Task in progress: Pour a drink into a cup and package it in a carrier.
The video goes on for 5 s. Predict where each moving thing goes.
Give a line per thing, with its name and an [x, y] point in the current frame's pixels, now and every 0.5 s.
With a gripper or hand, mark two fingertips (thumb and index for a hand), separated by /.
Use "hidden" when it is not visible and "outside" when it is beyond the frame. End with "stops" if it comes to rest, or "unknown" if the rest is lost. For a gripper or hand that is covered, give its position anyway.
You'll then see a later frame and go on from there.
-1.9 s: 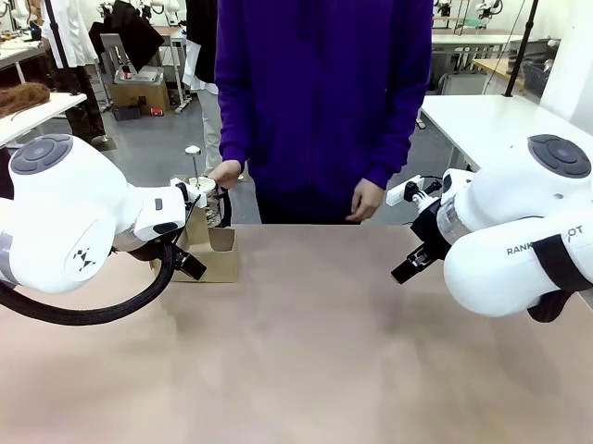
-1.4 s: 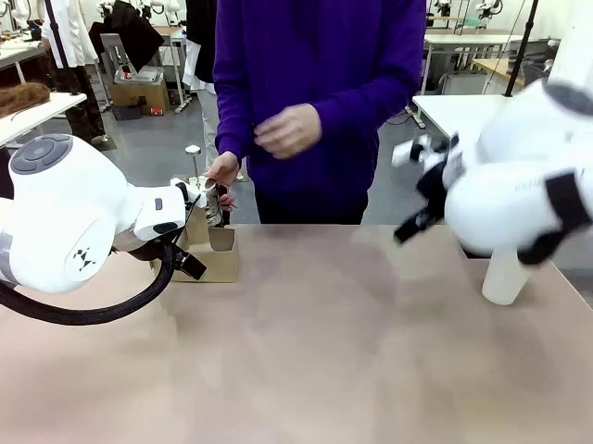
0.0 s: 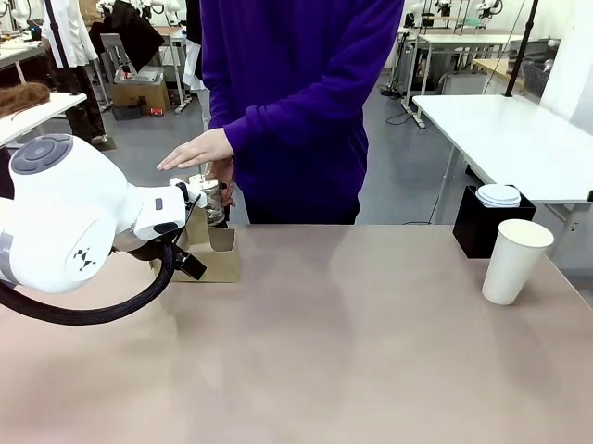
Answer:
glass French press: [204, 209] [204, 209] [204, 209] [204, 209] [204, 209] [204, 208] [206, 199] [205, 164] [212, 145] [239, 133] [294, 123]
white paper cup: [513, 262] [513, 262] [513, 262] [513, 262] [512, 261] [510, 260] [505, 258] [502, 255] [500, 250] [487, 230] [411, 190]
hand on the left: [208, 178]/[221, 188] [208, 178]/[221, 189] [209, 179]/[222, 190] [209, 179]/[222, 190] [209, 179]/[222, 190] [210, 179]/[223, 189] [209, 169]/[221, 180] [198, 128]/[205, 140] [199, 108]/[202, 122] [225, 96]/[220, 111] [279, 87]/[274, 104]
hand on the right: [180, 158]/[158, 167] [182, 164]/[159, 175] [185, 169]/[162, 184] [185, 160]/[168, 182] [184, 159]/[171, 180] [185, 159]/[173, 179] [188, 150]/[175, 167] [198, 113]/[183, 124] [206, 92]/[191, 101] [238, 78]/[227, 85] [291, 64]/[298, 70]
robot's right gripper: [589, 198]/outside [580, 203]/[589, 223] [582, 215]/[590, 235] [565, 245]/[568, 270] [537, 256]/[538, 279] [522, 251]/[521, 272] [507, 247]/[503, 265] [491, 242]/[486, 257] [488, 242]/[484, 255] [489, 214]/[483, 227] [407, 181]/[397, 189]

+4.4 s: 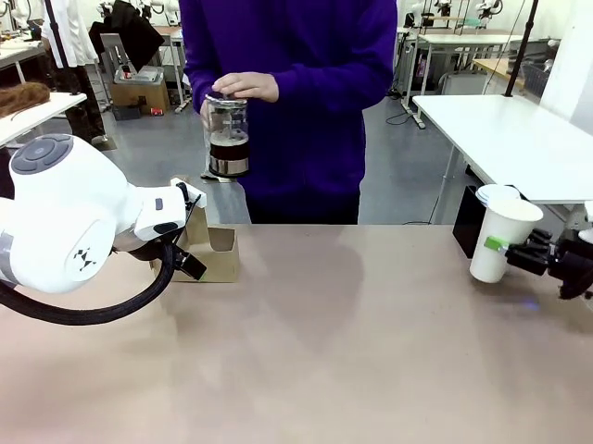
glass French press: [228, 135] [283, 125] [315, 134] [337, 146] [343, 151] [345, 151] [349, 150] [352, 148] [353, 146] [350, 149] [338, 160]
white paper cup: [502, 239] [427, 198] [396, 195] [380, 201] stops
hand on the left: [214, 98]/[209, 113] [268, 89]/[263, 105] [309, 100]/[301, 114] [341, 115]/[331, 126] [353, 120]/[344, 130] [360, 120]/[352, 129] [366, 116]/[359, 127] [372, 113]/[365, 124] [385, 113]/[375, 122] [369, 114]/[361, 125] [335, 129]/[328, 141]
hand on the right: [228, 81]/[212, 88] [280, 67]/[284, 73] [314, 77]/[330, 89] [339, 92]/[363, 109] [347, 97]/[373, 119] [351, 99]/[378, 124] [357, 101]/[384, 126] [362, 102]/[388, 129] [367, 104]/[392, 130] [359, 102]/[385, 128] [331, 104]/[350, 121]
robot's right gripper: [491, 227]/[486, 239] [425, 181]/[415, 190] [372, 187]/[360, 193] [379, 191]/[366, 198] stops

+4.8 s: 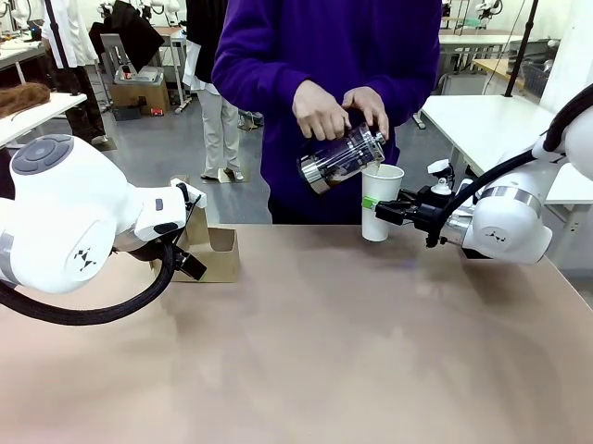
glass French press: [342, 157] [333, 164] [220, 188] [209, 195] [199, 203] [188, 210] stops
white plastic lid: hidden hidden hidden hidden hidden hidden hidden [441, 111] [409, 144] [383, 171] [382, 173]
hand on the left: [350, 125]/[341, 136] [311, 134]/[309, 149] [219, 150]/[222, 164] [239, 174]/[240, 185] [259, 198]/[257, 206] [280, 222]/[274, 227] [309, 205]/[312, 213] [354, 197]/[356, 230] [360, 193]/[363, 226] [364, 189]/[369, 222] [364, 188]/[369, 221]
hand on the right: [345, 104]/[370, 124] [310, 105]/[322, 117] [222, 139]/[208, 150] [305, 150]/[304, 157] [388, 162]/[399, 163] [471, 174]/[495, 170] [490, 173]/[510, 178] [431, 96]/[436, 110] [392, 136]/[401, 150] [360, 168]/[372, 182] [359, 169]/[374, 180]

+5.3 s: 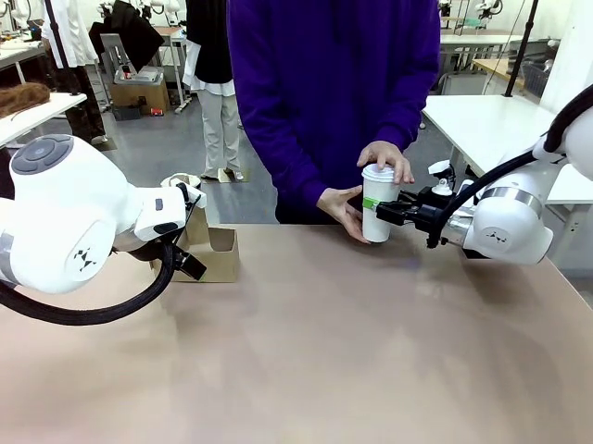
glass French press: [188, 210] [188, 210] [188, 210] [188, 210] [188, 210] [201, 208] [267, 197] [366, 165] [437, 119] hidden hidden
white paper cup: [379, 203] [380, 203] [380, 202] [385, 186] [402, 147] [418, 118] stops
white plastic lid: [382, 172] [383, 172] [383, 170] [388, 153] [408, 105] [427, 70] stops
hand on the left: [362, 188]/[368, 221] [270, 215]/[266, 224] [251, 222]/[244, 226] [242, 219]/[236, 224] [218, 197]/[208, 199] [209, 174]/[196, 178] [261, 167]/[253, 177] [321, 165]/[318, 176] outside outside outside
hand on the right: [359, 166]/[380, 169] outside outside [374, 222]/[381, 225] [378, 222]/[385, 225] [380, 220]/[383, 224] [369, 200]/[367, 206] [356, 176]/[356, 183] outside outside [498, 74]/[510, 81]
robot's left gripper: [201, 277]/[170, 256] [201, 277]/[170, 256] [201, 277]/[170, 256] [201, 277]/[170, 257] [201, 276]/[170, 256] [201, 276]/[170, 256] [201, 276]/[170, 256] [201, 276]/[170, 256] [196, 255]/[163, 237] [194, 193]/[151, 182] [206, 173]/[161, 169]
robot's right gripper: [377, 194]/[364, 201] [376, 194]/[364, 201] [377, 195]/[364, 202] [378, 185]/[365, 192] [396, 131]/[384, 136] [413, 106]/[401, 113] stops

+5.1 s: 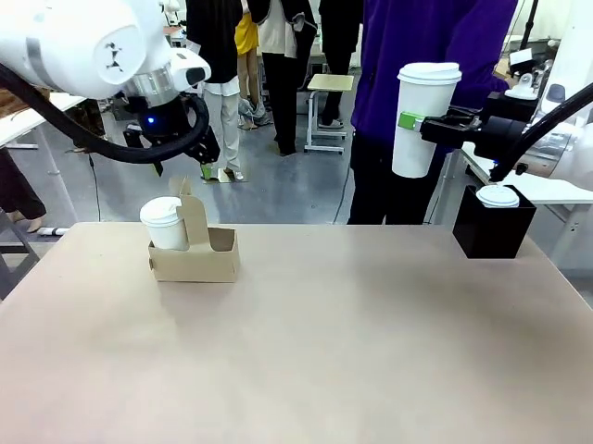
white paper cup: [422, 121] [422, 121] [422, 121] [422, 121] [422, 121] [422, 121] [422, 121] [422, 121] [422, 121] [418, 128] [398, 159]
white plastic lid: [430, 73] [430, 73] [430, 73] [430, 73] [430, 73] [430, 73] [430, 73] [430, 73] [430, 73] [425, 80] [402, 113]
brown cardboard cup carrier: [194, 243] [194, 243] [193, 243] [193, 243] [199, 247] [228, 266] [258, 285] [277, 303] [282, 314] stops
white paper cup with lid: [169, 235] [169, 235] [169, 235] [168, 235] [173, 239] [200, 258] [227, 276] [246, 296] [251, 308] stops
hand on the right: [498, 74]/[510, 81] [506, 83]/[515, 88] [506, 88]/[511, 91] outside outside outside outside [366, 127]/[373, 135] [375, 129]/[378, 134] [352, 133]/[354, 138] [354, 147]/[353, 154]
robot's left gripper: [209, 177]/[164, 173] [209, 189]/[168, 187] [196, 193]/[178, 192] [190, 195]/[189, 195] [190, 190]/[188, 190] [201, 164]/[200, 164] [256, 211]/[255, 211] [282, 253]/[281, 253] [286, 261]/[285, 261] [297, 259]/[275, 260] [299, 250]/[268, 250]
robot's right gripper: [413, 111]/[400, 117] [413, 111]/[400, 117] [413, 111]/[400, 117] [413, 111]/[400, 117] [413, 111]/[400, 117] [413, 110]/[400, 117] [413, 110]/[400, 117] [413, 110]/[400, 117] [413, 110]/[400, 117] [413, 110]/[400, 117] [397, 130]/[389, 139]

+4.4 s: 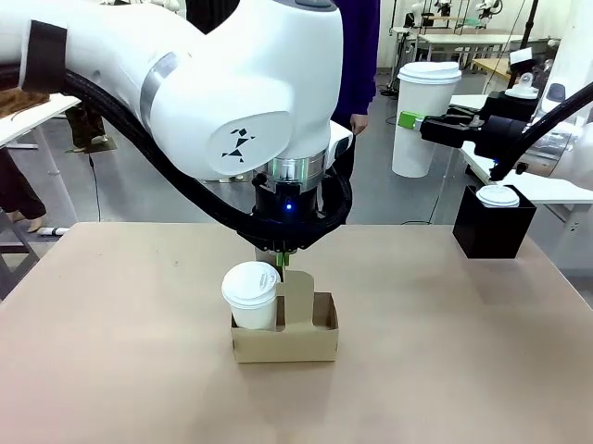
white paper cup: [422, 121] [402, 153] [382, 186] [366, 213] [362, 216] [333, 244] [326, 258] [323, 272] [318, 285] [314, 295] [314, 297]
white plastic lid: [430, 73] [407, 106] [384, 140] [366, 171] [363, 174] [337, 204] [331, 219] [325, 236] [319, 252] [314, 265] [314, 269]
hand on the left: outside outside outside [247, 170]/[244, 175] [238, 181]/[234, 186] [249, 190]/[244, 195] [256, 206]/[252, 212] [245, 220]/[239, 226] [237, 227]/[230, 232] [236, 224]/[230, 229] [249, 222]/[243, 228]
hand on the right: [352, 130]/[354, 135] [354, 144]/[353, 150] [353, 156]/[352, 163] [343, 160]/[345, 167] [330, 170]/[329, 178] [354, 187]/[356, 193] [363, 209]/[366, 216] [362, 202]/[365, 208] [360, 203]/[364, 209] [359, 214]/[364, 220] [369, 216]/[374, 222]
robot's left gripper: [294, 259]/[278, 260] [306, 251]/[262, 252] [286, 223]/[238, 218] [229, 218]/[197, 200] [227, 220]/[197, 203] [186, 224]/[173, 209] [156, 237]/[154, 222] [140, 257]/[145, 236] stops
robot's right gripper: [413, 110]/[400, 117] [406, 119]/[395, 127] [362, 177]/[372, 191] [344, 205]/[360, 221] [342, 206]/[358, 223] [308, 233]/[330, 256] [302, 248]/[326, 269] [299, 260]/[323, 280] [293, 281]/[318, 301] [291, 290]/[319, 312] [307, 271]/[336, 297]

